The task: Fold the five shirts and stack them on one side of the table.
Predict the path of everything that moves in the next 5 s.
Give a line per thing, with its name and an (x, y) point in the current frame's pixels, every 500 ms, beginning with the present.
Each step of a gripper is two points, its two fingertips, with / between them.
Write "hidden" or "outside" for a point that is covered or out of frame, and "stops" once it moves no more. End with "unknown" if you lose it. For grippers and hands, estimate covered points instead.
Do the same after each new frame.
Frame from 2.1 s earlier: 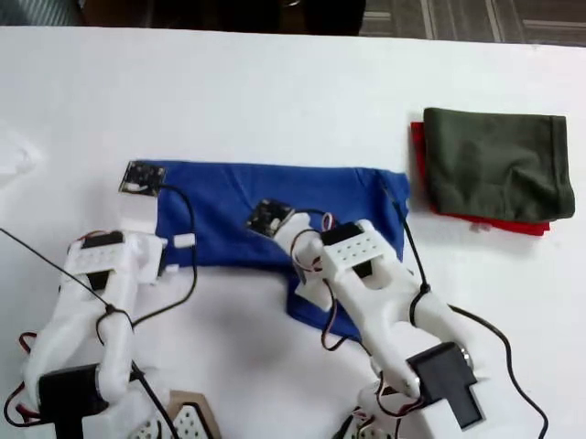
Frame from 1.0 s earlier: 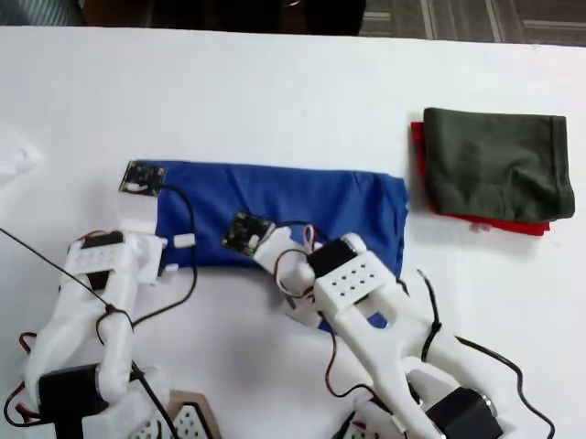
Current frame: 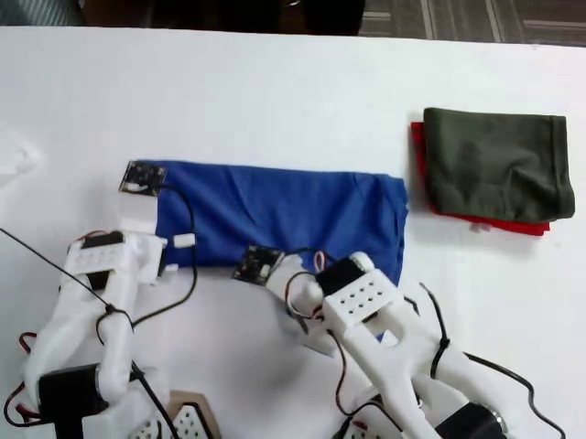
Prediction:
blue shirt: (279, 234) (279, 234) (279, 235) (276, 232) (271, 226) (265, 219) stops
right gripper: (303, 323)/(327, 306) (304, 316)/(315, 308) (307, 314)/(316, 308) (316, 293)/(324, 288) (326, 257)/(334, 253) (321, 217)/(329, 213) (324, 189)/(331, 185) (328, 185)/(336, 179) (303, 191)/(317, 182) (293, 180)/(309, 170) (332, 190)/(350, 181)

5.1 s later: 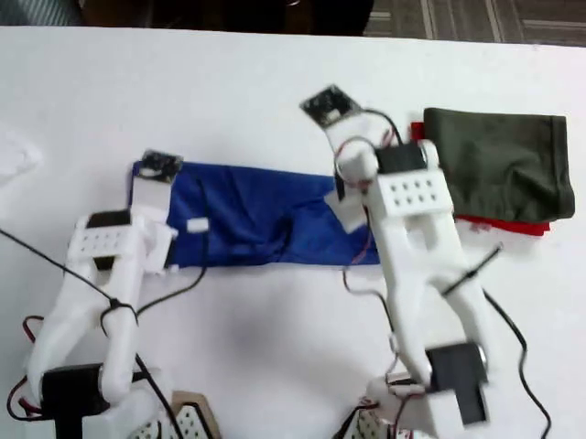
blue shirt: (262, 219) (262, 219) (262, 219) (262, 219) (247, 222) (192, 231) (203, 230) (243, 227) (248, 226) (257, 224) (263, 222)
left gripper: (150, 238)/(158, 239) (99, 212)/(119, 210) (99, 217)/(129, 213) (132, 215)/(151, 214) (119, 219)/(127, 218) (57, 223)/(63, 219) (103, 198)/(110, 197) (225, 199)/(233, 202) (247, 199)/(255, 203) (277, 191)/(284, 194) (298, 189)/(306, 193)
right gripper: (342, 193)/(360, 184) (399, 262)/(417, 255) (416, 271)/(433, 263) (417, 271)/(435, 264) (425, 276)/(442, 270) (430, 290)/(447, 284) (426, 298)/(442, 294) stops

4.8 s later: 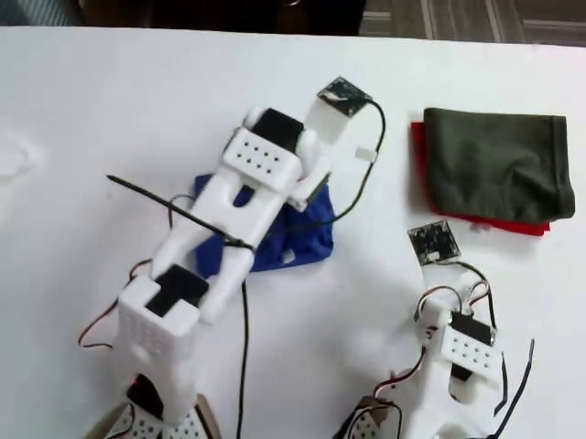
left gripper: (295, 186)/(302, 189) (298, 190)/(309, 196) (269, 190)/(288, 198) (241, 197)/(262, 204) (267, 210)/(284, 219) (292, 223)/(307, 234) (302, 222)/(315, 233) (289, 200)/(302, 208) (277, 177)/(288, 183) (303, 182)/(313, 188) (258, 181)/(269, 185)
right gripper: (425, 299)/(441, 294) (425, 299)/(441, 294) (425, 299)/(441, 294) (425, 299)/(441, 294) (425, 299)/(441, 294) (425, 299)/(441, 294) (425, 299)/(441, 294) (425, 299)/(441, 294) (425, 299)/(441, 294) (425, 298)/(441, 294) (421, 282)/(439, 277)

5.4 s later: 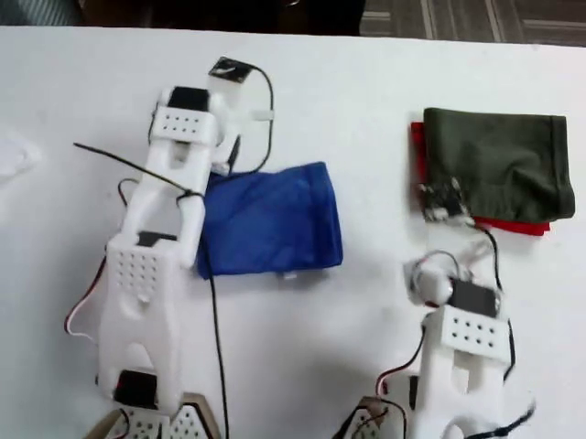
left gripper: (211, 179)/(221, 181) (206, 184)/(216, 186) (199, 183)/(209, 185) (190, 190)/(201, 192) (181, 198)/(192, 199) (199, 232)/(209, 235) (215, 242)/(224, 246) (201, 241)/(210, 244) (163, 241)/(173, 242) (125, 241)/(136, 241) (117, 243)/(128, 241)
right gripper: (418, 265)/(438, 261) (322, 251)/(342, 237) (328, 255)/(346, 244) (324, 213)/(344, 203) (320, 170)/(342, 163) (310, 171)/(331, 165) (312, 172)/(332, 167) (310, 175)/(329, 170) (298, 184)/(312, 179) (286, 192)/(295, 188) (290, 184)/(298, 181)

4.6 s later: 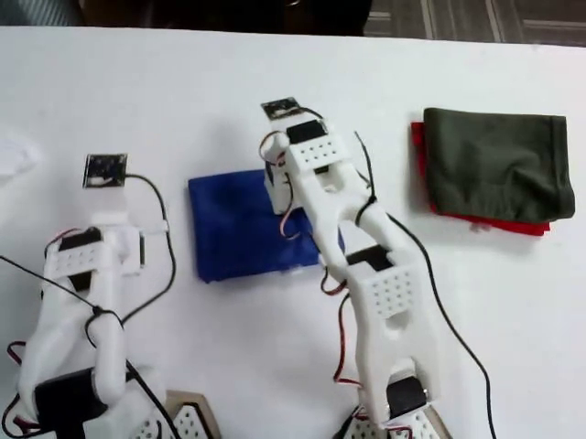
blue shirt: (266, 221) (273, 215) (279, 209) (359, 190) (438, 171) (492, 158) (505, 159) (511, 162) (507, 165) stops
right gripper: (284, 194)/(292, 190) (291, 182)/(299, 179) (299, 170)/(307, 167) (385, 160)/(393, 156) (472, 149)/(479, 145) (530, 144)/(537, 140) (546, 141)/(554, 137) (556, 128)/(566, 126) (531, 126)/(552, 127) (493, 150)/(532, 150) (409, 201)/(440, 193)

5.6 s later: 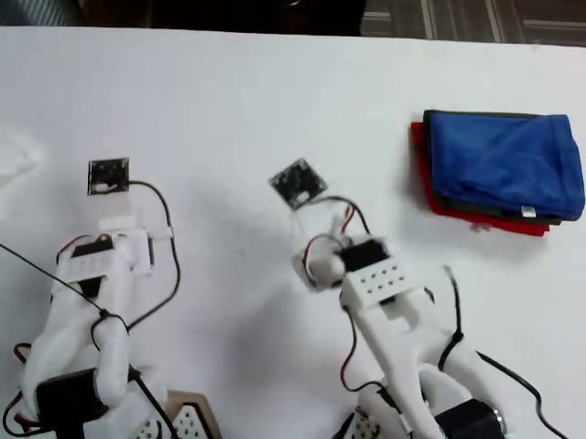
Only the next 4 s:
left gripper: (125, 246)/(136, 245) (62, 254)/(73, 251) (25, 288)/(36, 281) outside outside outside outside outside (99, 172)/(128, 171)
right gripper: (308, 262)/(330, 245) (306, 274)/(320, 263) (302, 278)/(314, 268) stops

